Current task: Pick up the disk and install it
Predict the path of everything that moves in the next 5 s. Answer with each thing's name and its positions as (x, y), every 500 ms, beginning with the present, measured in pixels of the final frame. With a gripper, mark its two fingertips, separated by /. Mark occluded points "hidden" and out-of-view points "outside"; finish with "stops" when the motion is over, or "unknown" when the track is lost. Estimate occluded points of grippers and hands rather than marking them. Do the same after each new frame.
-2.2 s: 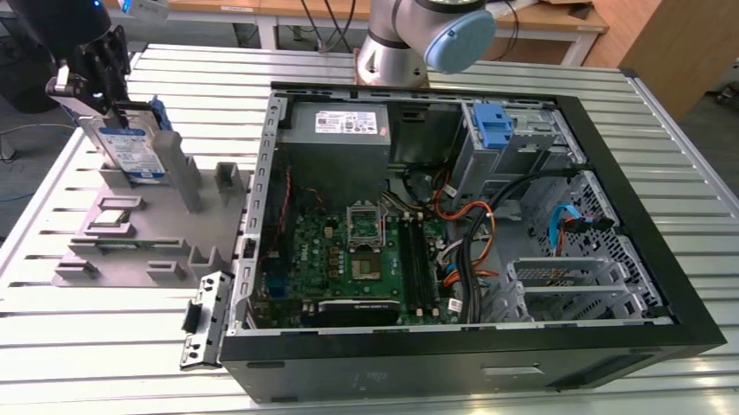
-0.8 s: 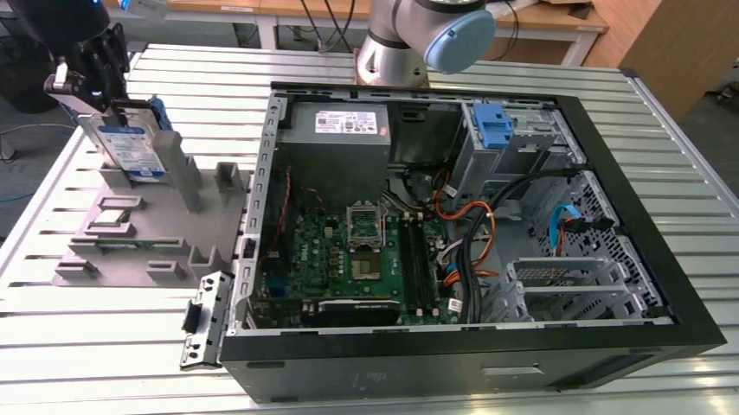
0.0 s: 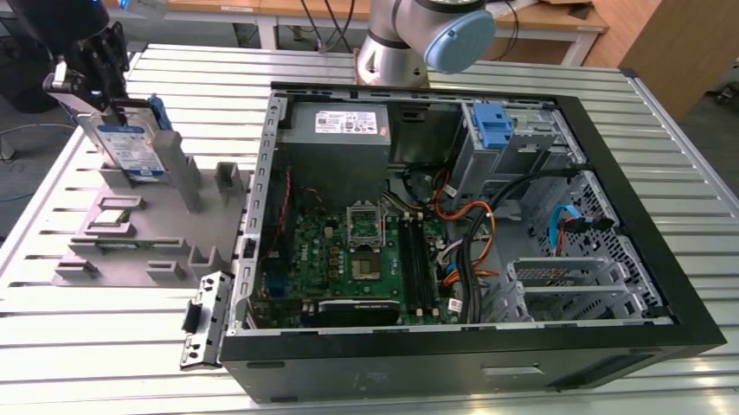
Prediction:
hard disk in blue caddy: (129, 139) (127, 136) (125, 132) (123, 128) (119, 123) (115, 115) (110, 107) (107, 100) (104, 94) stops
gripper: (125, 115)/(118, 128) (124, 113)/(117, 126) (122, 109)/(115, 123) (119, 103)/(112, 117) (115, 96)/(107, 110) (110, 88)/(102, 101) (105, 78)/(97, 91) (101, 70)/(92, 84) (97, 63)/(88, 76) stops

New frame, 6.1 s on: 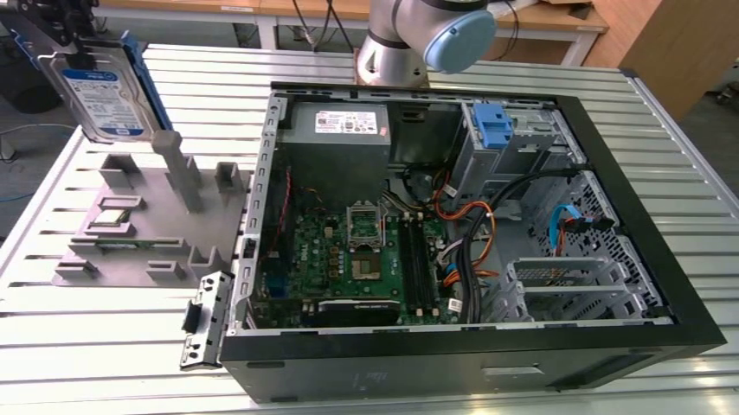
hard disk in blue caddy: (102, 90) (101, 89) (101, 88) (100, 87) (99, 87) (98, 84) (96, 81) (94, 78) (93, 76) stops
gripper: (95, 60)/(86, 73) (95, 59)/(85, 72) (94, 59)/(85, 72) (94, 58)/(85, 71) (93, 56)/(84, 69) (92, 55)/(83, 68) (91, 52)/(81, 65) (87, 45)/(77, 58) stops

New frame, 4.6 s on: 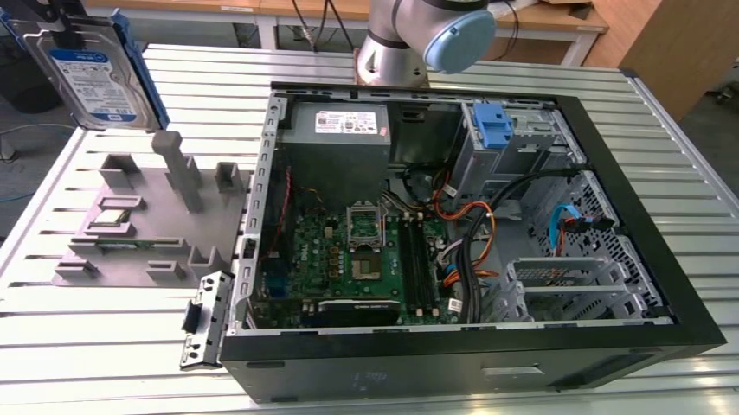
hard disk in blue caddy: (91, 73) (91, 72) (90, 71) (90, 69) (89, 68) (88, 66) (86, 63) (84, 60) (82, 57) (80, 53) (77, 47)
gripper: (84, 40)/(74, 53) (84, 40)/(74, 53) (83, 38)/(73, 51) (82, 36)/(72, 49) (82, 35)/(71, 48) (81, 34)/(71, 47) (81, 32)/(70, 45) (78, 28)/(68, 41) (75, 23)/(65, 36) (72, 17)/(61, 30) (68, 10)/(57, 22)

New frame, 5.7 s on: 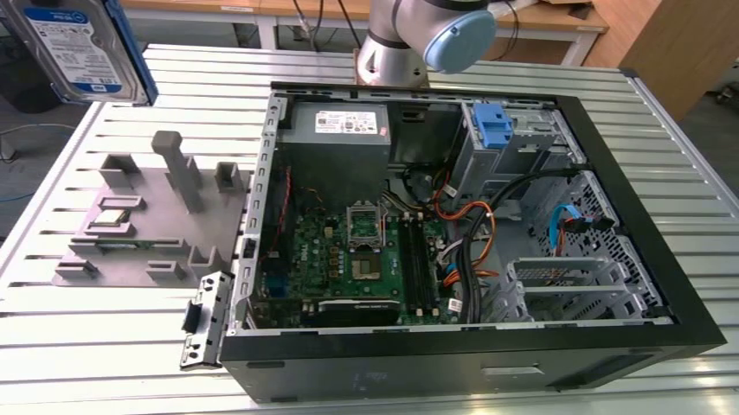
hard disk in blue caddy: (73, 38) (69, 33) (69, 32) (68, 31) (66, 29) (65, 28) (65, 27) stops
gripper: outside/(51, 12) outside/(47, 5) outside/(47, 5) outside/(46, 3) outside/(45, 1) outside stops

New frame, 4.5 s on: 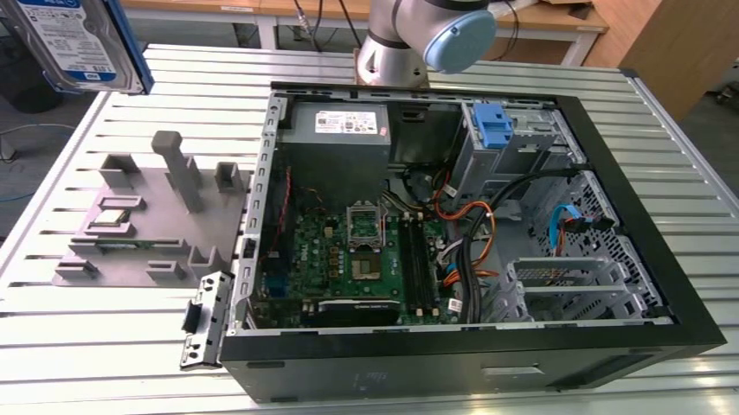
hard disk in blue caddy: (63, 23) (63, 21) (62, 19) (61, 17) (61, 16) (63, 16) (67, 16) (72, 15) stops

